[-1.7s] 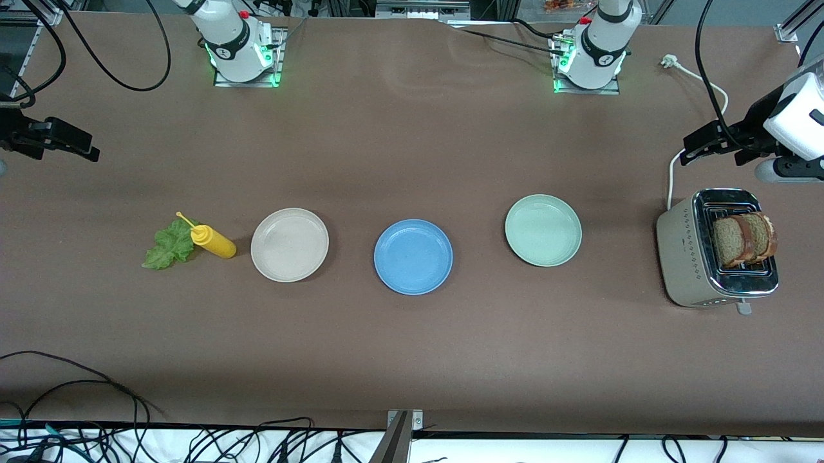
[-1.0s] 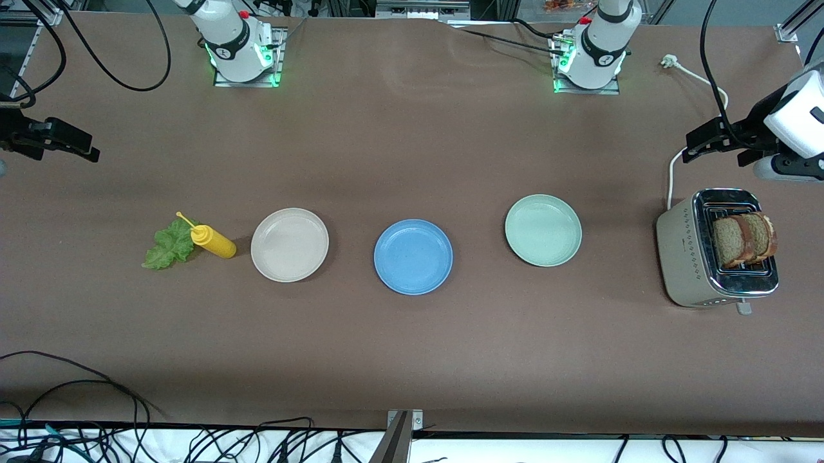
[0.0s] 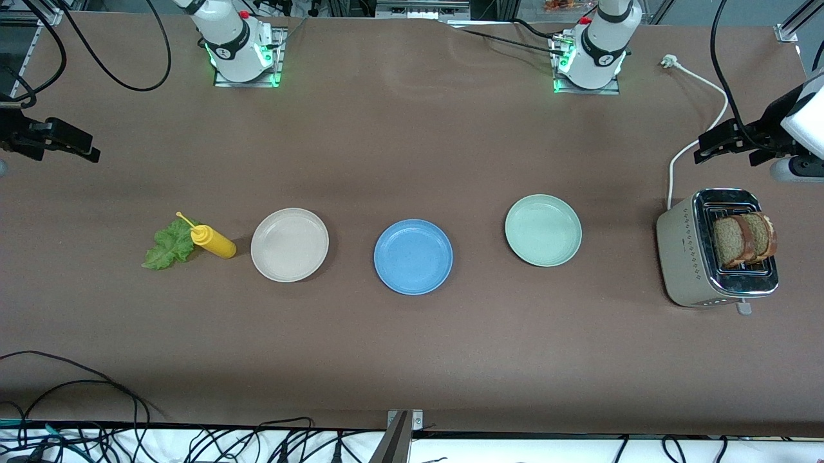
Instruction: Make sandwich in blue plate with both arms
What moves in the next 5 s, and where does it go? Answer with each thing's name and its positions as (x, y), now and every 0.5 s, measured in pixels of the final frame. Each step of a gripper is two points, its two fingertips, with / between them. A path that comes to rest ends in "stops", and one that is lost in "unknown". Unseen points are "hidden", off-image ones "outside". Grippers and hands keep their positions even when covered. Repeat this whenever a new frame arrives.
robot's left gripper: (698, 158)/(749, 160) (696, 157)/(747, 160) (696, 157)/(746, 160) (695, 160)/(745, 162) (714, 177)/(763, 177) (720, 191)/(768, 190) (728, 208)/(775, 207) (738, 219)/(786, 221) (736, 231)/(783, 233) (738, 234)/(783, 237) (734, 241)/(777, 244)

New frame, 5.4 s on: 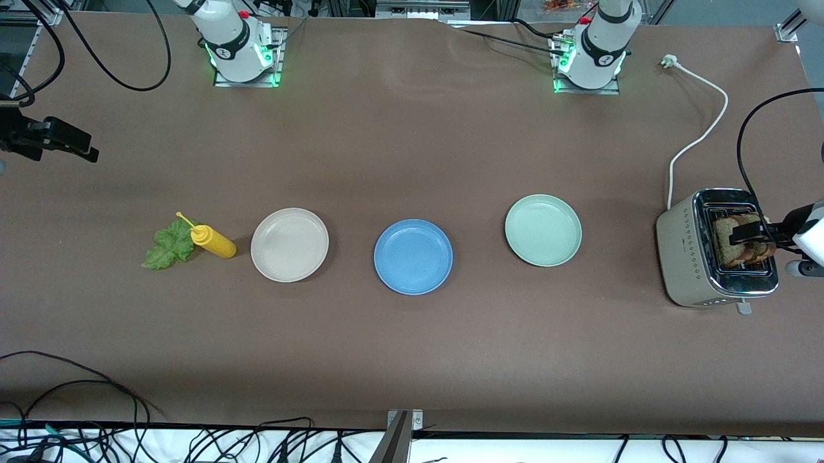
bread slice: (731, 242) (731, 242) (731, 242) (731, 242) (731, 242) (731, 242) (737, 242) (747, 244) (763, 241) (734, 223) (665, 224)
robot's left gripper: (732, 240)/(775, 243) (730, 240)/(771, 243) (728, 238)/(761, 241) (721, 238)/(752, 241) (726, 240)/(736, 241) (730, 240)/(736, 240) (740, 242)/(745, 243) (756, 242)/(761, 243) (789, 228)/(795, 228) (744, 211)/(750, 211) (673, 206)/(678, 207)

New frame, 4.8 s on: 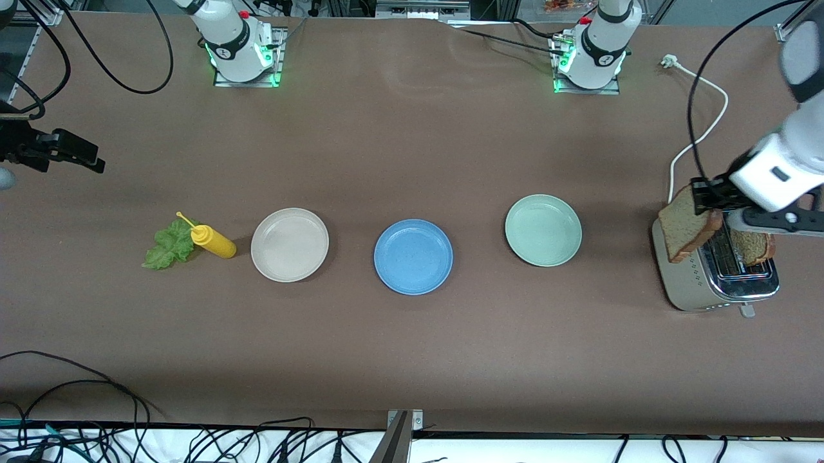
bread slice: (689, 224) (613, 224) (554, 218) (507, 221) (462, 225) (416, 229) (409, 233) (408, 242) (411, 248) (416, 251) (423, 251)
robot's left gripper: (697, 209)/(702, 210) (616, 203)/(621, 202) (550, 191)/(555, 190) (501, 185)/(506, 185) (451, 188)/(456, 188) (419, 202)/(424, 203) (415, 213)/(419, 214) (411, 229)/(415, 229) (409, 236)/(415, 237) (401, 239)/(431, 242) (421, 238)/(457, 240)

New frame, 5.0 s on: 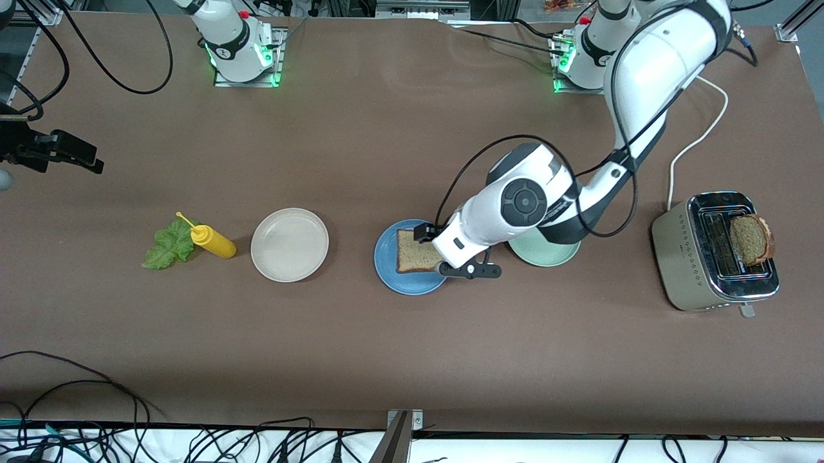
green lettuce leaf: (171, 244) (171, 244) (171, 244) (171, 244) (171, 244) (171, 244) (171, 244) (165, 243) (142, 238) (120, 233) (136, 230)
robot's left gripper: (423, 237)/(459, 240) (468, 229)/(510, 230) (547, 209)/(596, 207) (633, 195)/(689, 194) (704, 192)/(761, 194) (733, 190)/(791, 192) (736, 194)/(793, 195) (711, 191)/(764, 196) (694, 179)/(747, 185) (681, 170)/(734, 178) (680, 170)/(733, 178)
robot's right gripper: (47, 167)/(99, 169) (47, 167)/(98, 169) (50, 171)/(100, 172) (56, 194)/(101, 197) (93, 225)/(132, 229) (115, 235)/(148, 242) (138, 241)/(170, 247) (146, 240)/(175, 246) (152, 247)/(158, 248) (124, 242)/(126, 242) (87, 226)/(89, 227)

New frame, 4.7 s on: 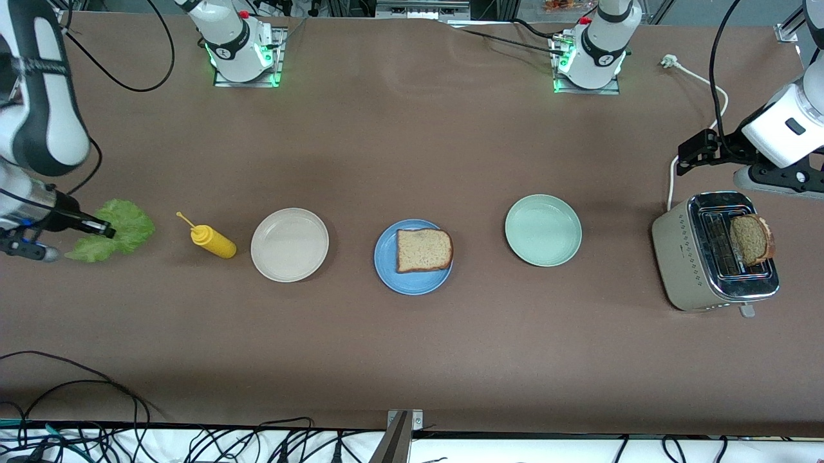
green lettuce leaf: (113, 232) (146, 229) (178, 227) (226, 222) (305, 220) (365, 232) (405, 240) (418, 246) stops
robot's right gripper: (108, 234)/(110, 234) (93, 226)/(95, 227) (160, 227)/(161, 229) (220, 222)/(220, 224) (305, 216)/(306, 218) (362, 238)/(362, 241) (404, 244)/(404, 246) (415, 244)/(415, 245) (406, 251)/(407, 254) (413, 246)/(415, 252) (406, 240)/(412, 265)

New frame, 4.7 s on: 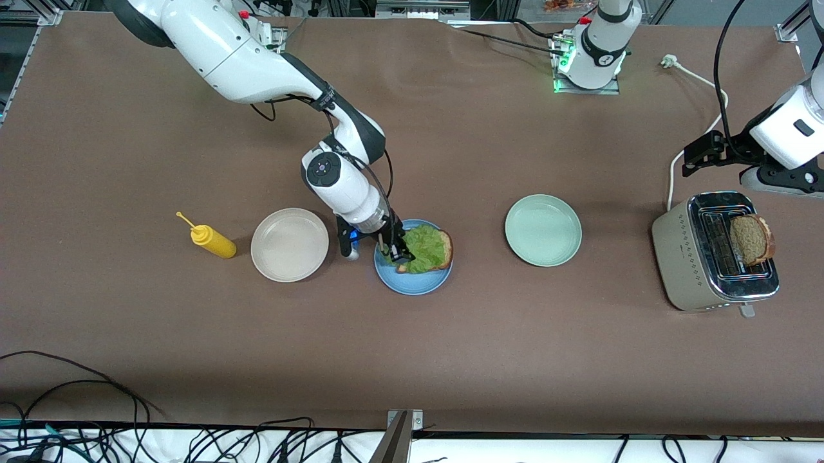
robot's right gripper: (408, 245)/(412, 260) (408, 242)/(415, 271) (413, 234)/(422, 263) (404, 241)/(410, 272) (325, 266)/(323, 304) (279, 270)/(274, 309) (229, 258)/(228, 297) (174, 228)/(181, 264) (141, 214)/(152, 244) (163, 208)/(168, 235) (179, 217)/(176, 245)

